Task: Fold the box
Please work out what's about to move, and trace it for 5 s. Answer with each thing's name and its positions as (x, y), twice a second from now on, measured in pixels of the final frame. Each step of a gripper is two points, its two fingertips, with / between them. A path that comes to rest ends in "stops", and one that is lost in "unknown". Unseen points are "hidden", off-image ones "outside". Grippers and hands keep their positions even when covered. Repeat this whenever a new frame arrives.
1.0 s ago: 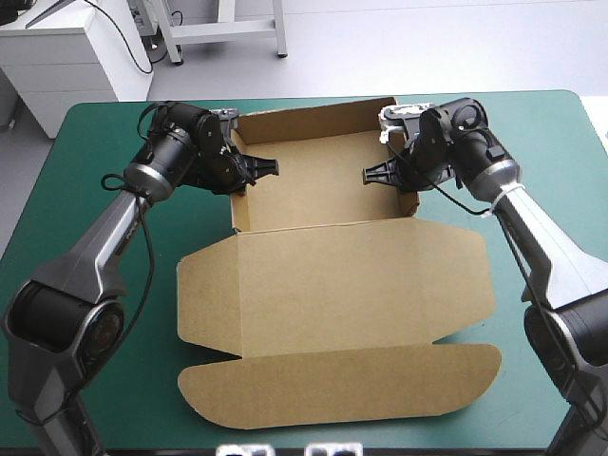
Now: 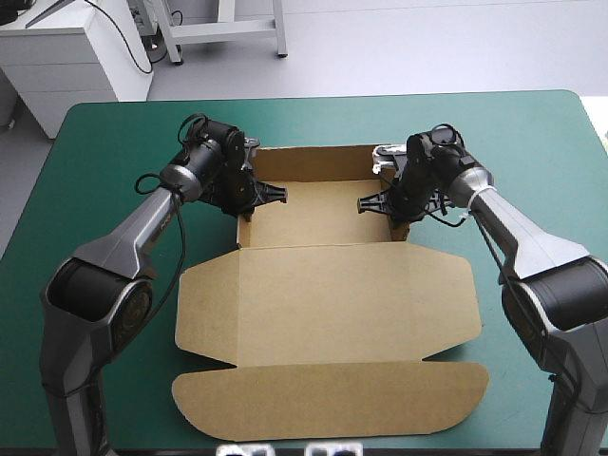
brown cardboard box: (329, 298) (325, 298) (323, 297) (325, 298) (330, 300) (336, 302) (369, 266) (453, 163) (466, 188) (474, 206) (477, 206)
left gripper: (242, 218)/(250, 218) (233, 187)/(263, 187) (206, 144)/(252, 145) (168, 131)/(206, 134) (158, 204)/(168, 209) (149, 276)/(130, 284) (143, 321)/(106, 329) (144, 316)/(105, 320) (145, 313)/(104, 318) stops
right gripper: (392, 223)/(400, 223) (375, 213)/(407, 213) (369, 185)/(416, 186) (378, 158)/(422, 159) (383, 182)/(413, 182) (388, 207)/(404, 206) (431, 192)/(438, 192) (540, 109)/(547, 110) (546, 130)/(573, 136) (553, 132)/(591, 140) (568, 93)/(601, 96)

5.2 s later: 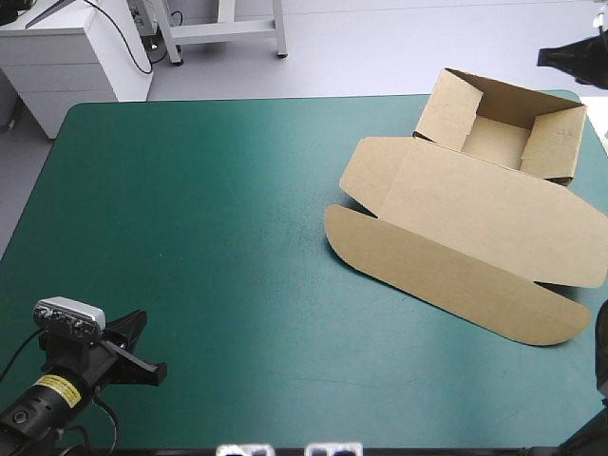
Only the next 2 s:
left gripper: (145, 312)/(104, 316) (145, 313)/(104, 317) (143, 321)/(102, 326) (141, 329)/(100, 335) (140, 334)/(99, 341)
right gripper: (576, 74)/(606, 76) (513, 148)/(559, 149) (507, 209)/(553, 210) (503, 270)/(548, 271) (501, 310)/(544, 312)

